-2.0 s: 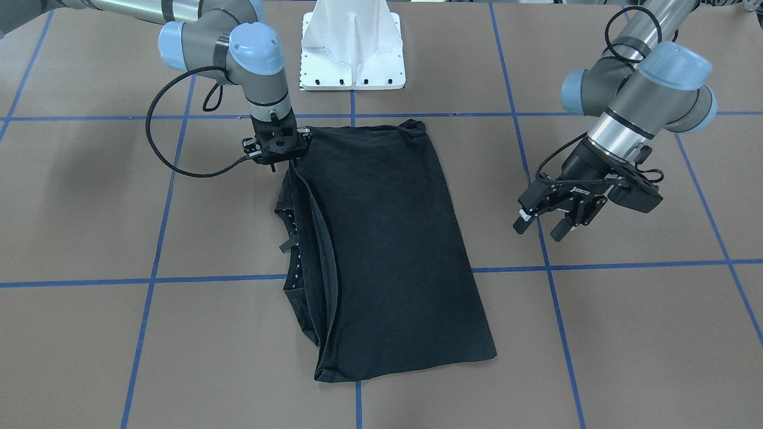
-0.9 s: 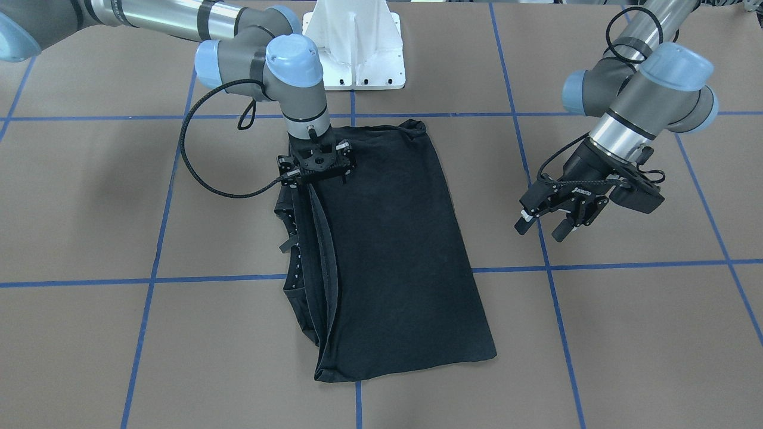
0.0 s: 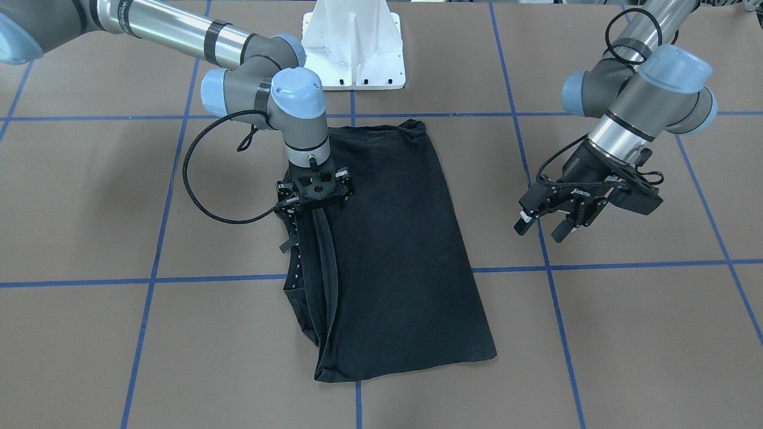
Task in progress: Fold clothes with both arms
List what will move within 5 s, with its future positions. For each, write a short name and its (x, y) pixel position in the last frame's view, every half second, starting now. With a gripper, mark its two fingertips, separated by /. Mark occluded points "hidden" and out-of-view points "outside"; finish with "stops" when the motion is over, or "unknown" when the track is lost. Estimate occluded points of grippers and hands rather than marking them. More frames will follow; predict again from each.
robot's right gripper: (339, 207)/(299, 216) (328, 218)/(288, 226) (309, 231)/(267, 238) (287, 243)/(243, 251) (302, 244)/(257, 254) (323, 274)/(277, 286) (332, 291)/(287, 303) (333, 301)/(288, 313) (334, 305)/(290, 317) (325, 310)/(280, 321) (306, 320)/(260, 330)

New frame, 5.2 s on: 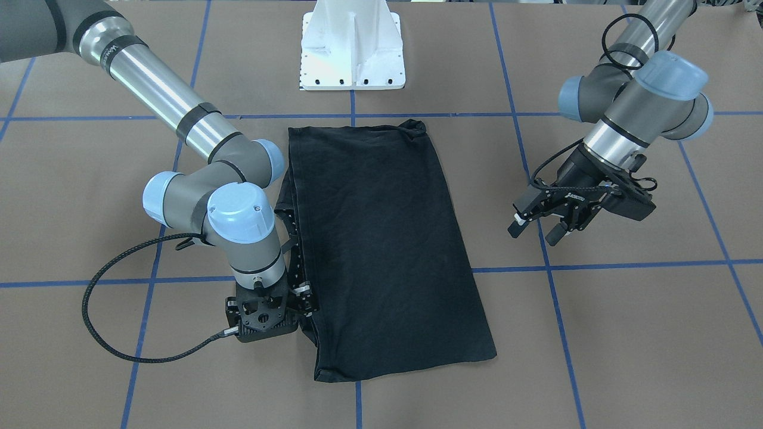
robot's left gripper: (547, 243)/(512, 235) (543, 232)/(509, 222) (514, 183)/(486, 174) (501, 154)/(477, 148) (470, 136)/(450, 132) (444, 130)/(423, 128) (430, 144)/(410, 144) (428, 144)/(409, 144) (423, 137)/(404, 137) (418, 136)/(404, 136) (413, 137)/(411, 137)
robot's right gripper: (304, 321)/(257, 332) (308, 311)/(260, 322) (300, 262)/(251, 273) (292, 202)/(247, 209) (290, 155)/(249, 160) (300, 141)/(261, 146) stops

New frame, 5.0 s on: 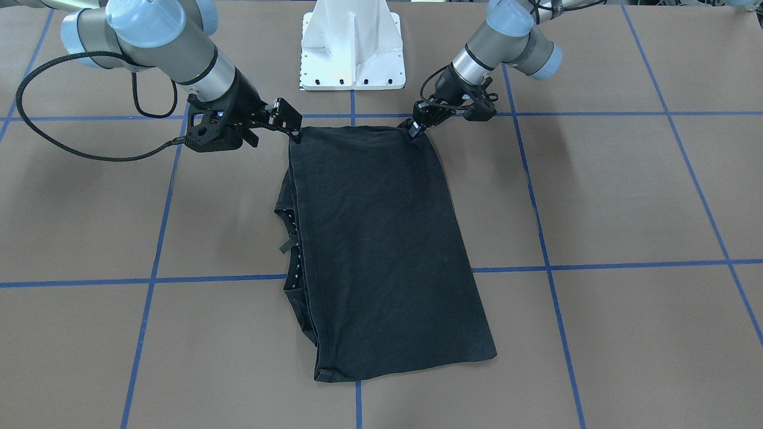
robot's right gripper: (299, 140)/(260, 143) (321, 128)/(284, 126) (322, 129)/(287, 124) (321, 140)/(286, 135) (325, 145)/(290, 140) (323, 144)/(289, 138) (322, 141)/(288, 136) (322, 141)/(288, 135) (318, 142)/(295, 138) (318, 141)/(298, 138) (310, 139)/(309, 139)

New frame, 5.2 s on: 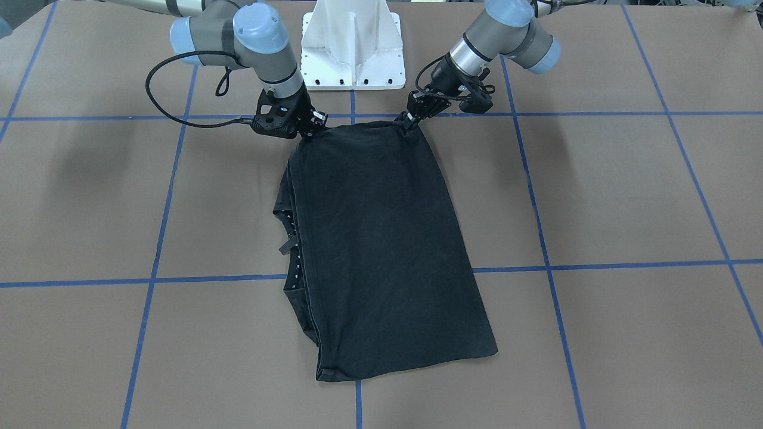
black shirt: (379, 259) (375, 250) (372, 241) (368, 234) stops
robot's left gripper: (406, 129)/(405, 129) (408, 127)/(406, 127) (403, 119)/(401, 119) (401, 113)/(399, 113) stops
robot's right gripper: (309, 139)/(308, 139) (308, 136)/(307, 136) (309, 114)/(308, 114) (309, 113)/(309, 113) (307, 128)/(304, 127) (320, 131)/(290, 125) (325, 129)/(292, 122) (326, 128)/(296, 122) (325, 128)/(296, 122) (321, 128)/(300, 124) (311, 128)/(311, 128)

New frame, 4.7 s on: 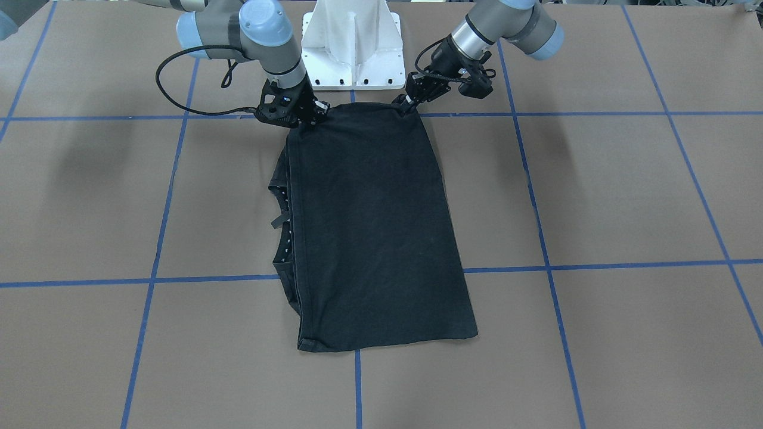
black shirt: (368, 234) (368, 234) (367, 230) (365, 223) (363, 217) (363, 213) (362, 209) (362, 217) (365, 243) (369, 255) (370, 260)
robot's left gripper: (404, 112)/(402, 112) (404, 112)/(402, 112) (404, 111)/(402, 111) (403, 110)/(401, 110) (399, 99)/(398, 98) (398, 85)/(396, 85) (398, 82)/(396, 82) (410, 128)/(408, 127) (440, 219)/(437, 218) (452, 265)/(450, 265) (448, 274)/(439, 275)
robot's right gripper: (313, 127)/(309, 126) (312, 126)/(311, 126) (310, 118)/(309, 118) (308, 114)/(307, 114) (310, 100)/(309, 100) (311, 85)/(310, 85) (308, 101)/(307, 101) (298, 142)/(297, 142) (295, 207)/(294, 207) (301, 266)/(300, 266) (303, 276)/(301, 276)

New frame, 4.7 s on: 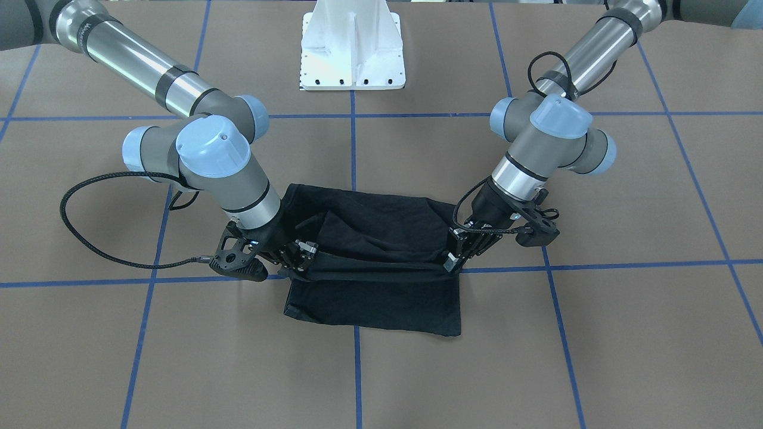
robot's left gripper: (450, 270)/(448, 270) (456, 277)/(437, 280) (480, 278)/(451, 283) (545, 275)/(512, 274) (700, 302)/(647, 292) outside/(726, 285) outside/(752, 270) outside outside outside outside
robot's right gripper: (303, 273)/(301, 273) (312, 280)/(291, 277) (321, 280)/(279, 275) (262, 298)/(212, 293) (138, 311)/(77, 314) (66, 292)/(1, 298) (5, 275)/outside outside outside outside outside

